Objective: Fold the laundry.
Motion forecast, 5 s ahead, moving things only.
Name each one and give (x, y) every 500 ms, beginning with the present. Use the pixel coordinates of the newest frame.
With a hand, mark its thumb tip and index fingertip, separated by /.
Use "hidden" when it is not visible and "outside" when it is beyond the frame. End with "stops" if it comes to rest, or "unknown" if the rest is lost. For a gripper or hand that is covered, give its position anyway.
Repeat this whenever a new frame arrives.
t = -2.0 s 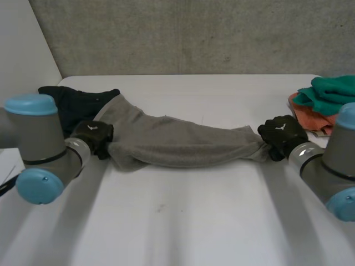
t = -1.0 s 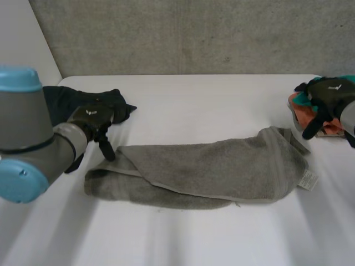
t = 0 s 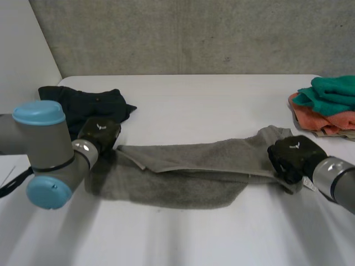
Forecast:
grey towel: (197, 171) (177, 123) (168, 117) (146, 108) (146, 132) (141, 136) (150, 141) (176, 130) (191, 81) (191, 140) (190, 140)
left gloved robot hand: (113, 154)/(116, 145) (97, 45)/(97, 35) (98, 56)/(97, 49) (85, 23)/(81, 14) (71, 72)/(70, 64) (63, 76)/(61, 68) (63, 91)/(61, 82) (85, 105)/(87, 94) (75, 87)/(80, 70) (99, 159)/(106, 137) (93, 166)/(106, 131)
right gloved robot hand: (287, 181)/(277, 172) (306, 61)/(297, 46) (260, 133)/(249, 100) (222, 141)/(217, 125) (233, 152)/(221, 127) (219, 142)/(212, 124) (249, 119)/(243, 106) (290, 96)/(283, 84) (312, 77)/(304, 62) (292, 169)/(283, 156) (287, 172)/(278, 159)

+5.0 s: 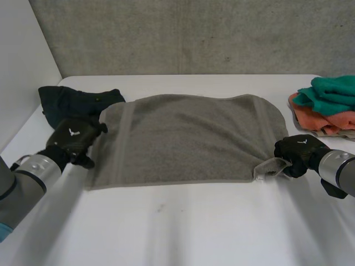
grey towel: (190, 140) (190, 141) (192, 140) (194, 139) (198, 73) (194, 55) (191, 132) (191, 132) (189, 133) (201, 169) (193, 47)
left gloved robot hand: (93, 166)/(106, 131) (96, 191)/(112, 158) (98, 177)/(109, 156) (100, 163)/(105, 153) (79, 61)/(84, 57) (74, 49)/(76, 39) (94, 147)/(97, 138) (90, 137)/(92, 129) (84, 159)/(87, 150) (87, 177)/(94, 166) (54, 63)/(58, 53)
right gloved robot hand: (287, 172)/(278, 159) (286, 175)/(277, 161) (289, 173)/(280, 160) (292, 171)/(283, 158) (320, 65)/(312, 59) (317, 56)/(304, 40) (288, 172)/(277, 155) (277, 187)/(268, 164) (292, 171)/(287, 161) (322, 167)/(306, 155) (321, 50)/(312, 33)

